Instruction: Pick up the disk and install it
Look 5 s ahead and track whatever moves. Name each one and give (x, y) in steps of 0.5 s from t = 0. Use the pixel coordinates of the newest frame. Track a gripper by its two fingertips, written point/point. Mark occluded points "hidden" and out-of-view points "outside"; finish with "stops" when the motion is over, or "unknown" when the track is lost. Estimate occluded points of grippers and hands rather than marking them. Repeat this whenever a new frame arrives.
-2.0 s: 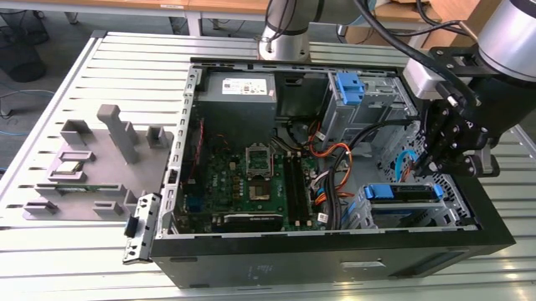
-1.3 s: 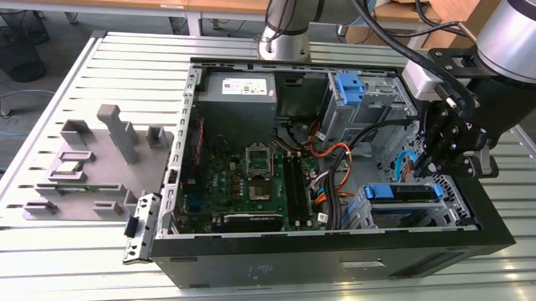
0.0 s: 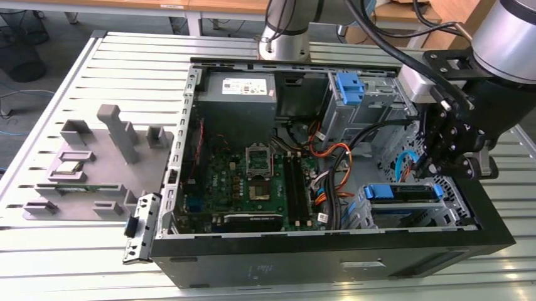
black robot gripper: (413, 171)/(416, 176) (412, 172)/(416, 178) (411, 174)/(414, 180) (410, 176)/(413, 182) (408, 178)/(412, 183) (407, 179)/(411, 185) (405, 180)/(408, 186) stops

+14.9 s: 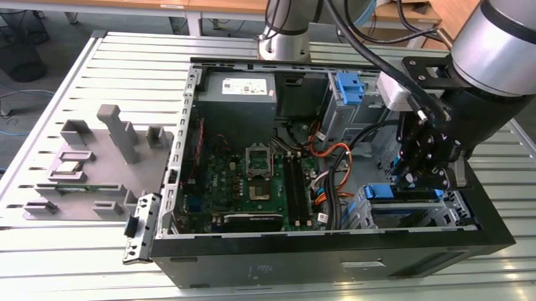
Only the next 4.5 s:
black robot gripper: (393, 176)/(397, 185) (395, 176)/(399, 185) (400, 176)/(404, 184) (405, 176)/(410, 184) (409, 175)/(413, 183) (412, 174)/(416, 182) (414, 173)/(418, 179) stops

